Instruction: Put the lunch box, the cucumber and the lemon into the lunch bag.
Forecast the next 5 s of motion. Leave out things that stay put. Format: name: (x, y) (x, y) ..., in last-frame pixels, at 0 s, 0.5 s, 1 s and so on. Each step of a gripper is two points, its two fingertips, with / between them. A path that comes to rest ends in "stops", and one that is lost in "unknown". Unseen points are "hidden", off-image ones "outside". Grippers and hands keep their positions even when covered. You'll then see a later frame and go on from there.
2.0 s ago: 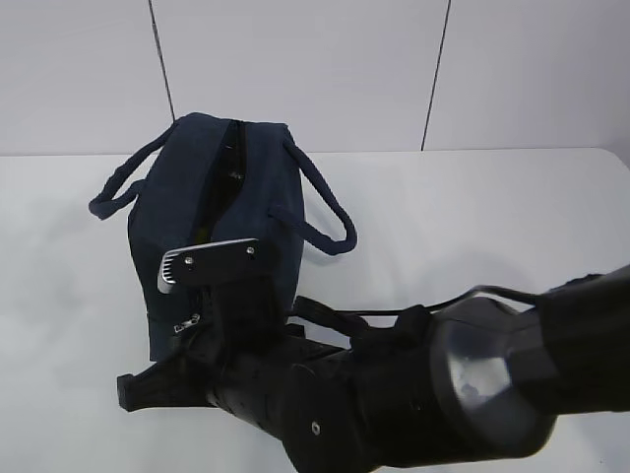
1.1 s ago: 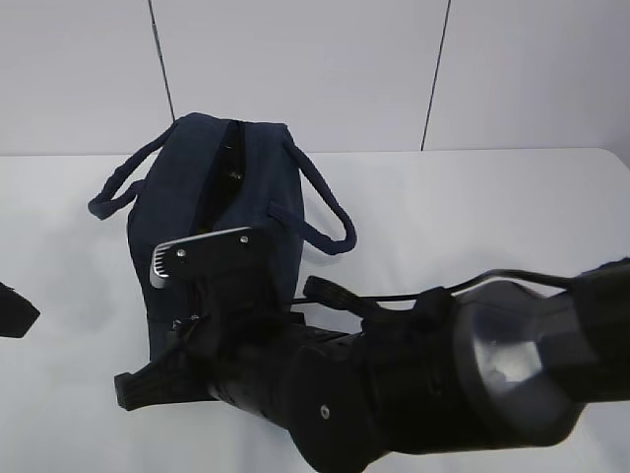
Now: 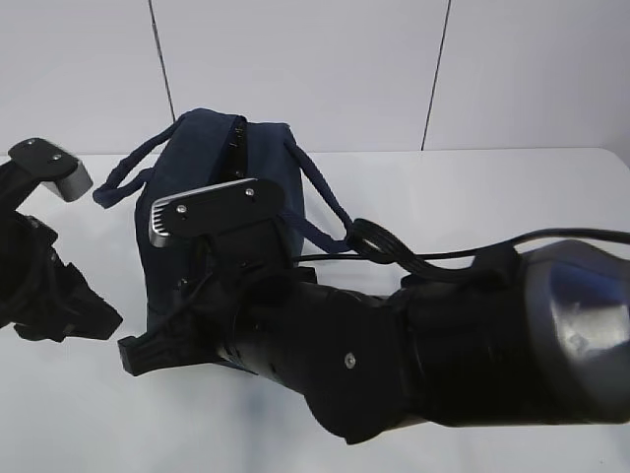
robot's left gripper: (101, 313)/(116, 327) (113, 322)/(129, 336) (131, 314)/(149, 329) (153, 305)/(171, 319) (178, 311)/(180, 312) (181, 313)/(181, 313) (182, 313)/(182, 313) (182, 313)/(182, 313) (184, 313)/(184, 313) stops
robot's right gripper: (182, 302)/(182, 302) (194, 279)/(194, 279) (198, 276)/(198, 276) (198, 275)/(198, 275) (198, 273)/(198, 273) (196, 253)/(196, 253) (199, 218)/(199, 218) (226, 163)/(226, 163) (225, 140)/(225, 140) (225, 114)/(225, 114) (235, 90)/(235, 90)

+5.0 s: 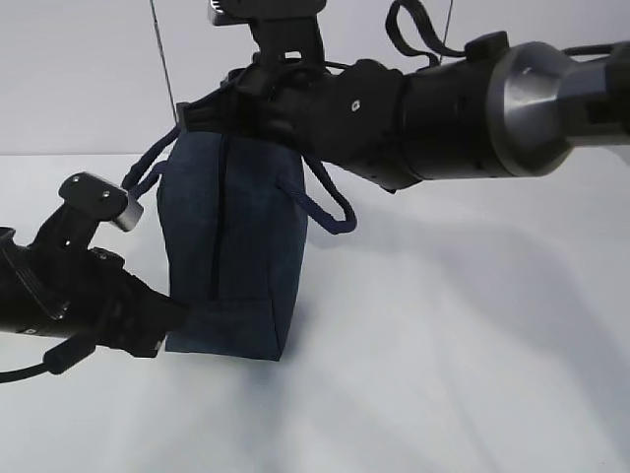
robot's left gripper: (187, 314)/(187, 314) (188, 315)/(189, 315) (189, 315)/(190, 316) (167, 269)/(194, 281) (135, 179)/(164, 177) (93, 144)/(124, 140) (121, 144)/(157, 136) (154, 165)/(187, 152) (178, 166)/(206, 152) (197, 172)/(198, 172) (198, 178)/(198, 178)
robot's right gripper: (235, 90)/(235, 90) (248, 73)/(248, 73) (256, 86)/(256, 86) (250, 85)/(250, 85) (246, 86)/(246, 86) (244, 88)/(244, 88) (243, 91)/(243, 91) (242, 92)/(242, 92) (242, 94)/(242, 94) (238, 101)/(238, 101) (232, 93)/(232, 93)

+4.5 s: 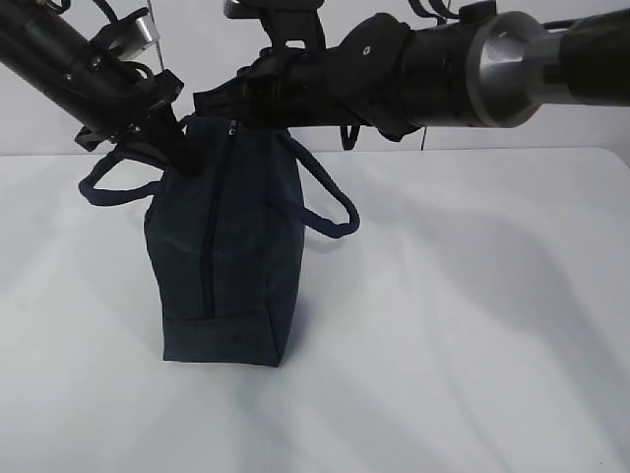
dark blue lunch bag: (224, 237) (234, 240) (243, 242) (245, 242) (245, 242) (244, 245) (244, 249) (246, 252) (248, 255) (246, 260) (244, 264)
robot's left gripper: (197, 173)/(198, 172) (200, 178)/(200, 178) (223, 190)/(223, 190) (233, 196)/(233, 196) (229, 184)/(229, 184) (227, 186)/(227, 186) (227, 186)/(227, 186) (227, 189)/(227, 189) (238, 192)/(238, 192) (236, 193)/(236, 193) (234, 196)/(234, 196)
robot's right gripper: (238, 101)/(238, 101) (232, 93)/(232, 93) (262, 83)/(262, 83) (257, 83)/(257, 83) (261, 90)/(261, 90) (259, 106)/(259, 106) (265, 117)/(265, 117) (269, 116)/(269, 116) (276, 110)/(276, 110) (272, 134)/(272, 134) (275, 156)/(275, 156)

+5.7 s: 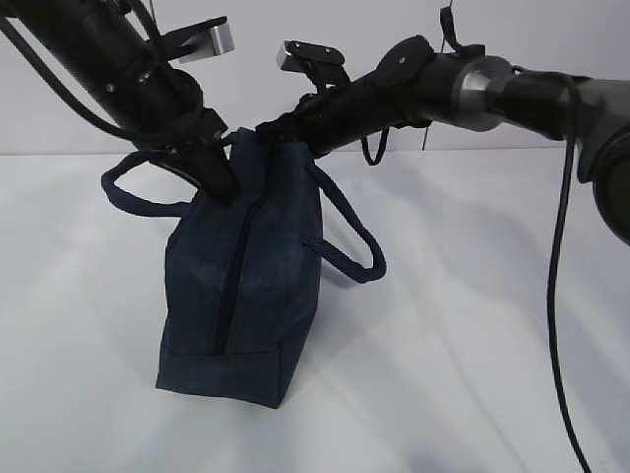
dark blue lunch bag: (242, 266) (242, 266) (243, 266) (232, 267) (220, 268) stops
robot's left gripper: (234, 198)/(234, 198) (235, 200)/(235, 200) (235, 200)/(235, 200) (218, 205)/(218, 205) (189, 208)/(194, 209) (160, 184)/(198, 187) (113, 106)/(154, 108) outside/(29, 17) outside outside outside
robot's right gripper: (268, 151)/(275, 151) (262, 150)/(285, 147) (279, 113)/(302, 105) (330, 104)/(355, 92) (354, 67)/(383, 56) (370, 16)/(403, 8) (424, 29)/(459, 20) (539, 55)/(576, 42) outside outside outside

